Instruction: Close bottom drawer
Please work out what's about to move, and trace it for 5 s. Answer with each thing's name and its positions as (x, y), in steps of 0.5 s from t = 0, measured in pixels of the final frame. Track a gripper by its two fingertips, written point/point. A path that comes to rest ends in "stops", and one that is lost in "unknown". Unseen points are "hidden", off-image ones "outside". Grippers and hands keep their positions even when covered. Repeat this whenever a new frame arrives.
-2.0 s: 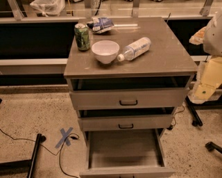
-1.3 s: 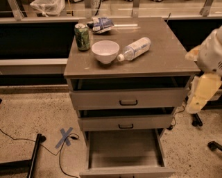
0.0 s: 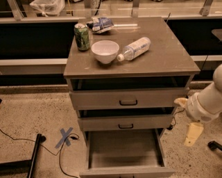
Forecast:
robot gripper with yellow fingers: (174, 101)/(187, 145) (170, 112)/(182, 154) (164, 123)/(176, 163) (158, 134)/(170, 171) (151, 145)/(163, 177) (150, 145)/(161, 177) (145, 145)/(153, 177) (144, 146)/(152, 177) (140, 147)/(148, 177) (139, 151)/(145, 175) (138, 152)/(143, 173)

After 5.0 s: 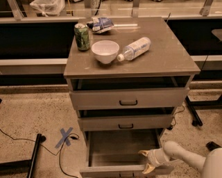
grey drawer with black handle: (126, 152) (125, 149) (125, 145) (125, 144) (125, 144) (125, 144) (125, 144) (125, 142) (124, 139) stops
robot gripper with yellow fingers: (138, 152)/(143, 173) (137, 148)/(142, 168) (135, 142)/(139, 162) (136, 143)/(141, 163) (140, 149)/(145, 172) (143, 155)/(147, 177) (145, 164)/(147, 177) (144, 168)/(145, 170) (142, 163)/(142, 165) (140, 163)/(141, 165) (138, 160)/(139, 162)

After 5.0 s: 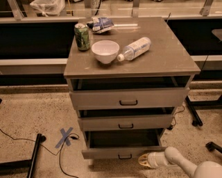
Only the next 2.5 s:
grey drawer with black handle: (124, 139) (124, 137) (124, 134) (124, 132) (123, 129) (123, 128)
robot gripper with yellow fingers: (138, 160)/(139, 162) (137, 155)/(137, 157) (136, 149)/(136, 152) (135, 146)/(136, 148) (134, 142)/(135, 145) (134, 140)/(134, 142)

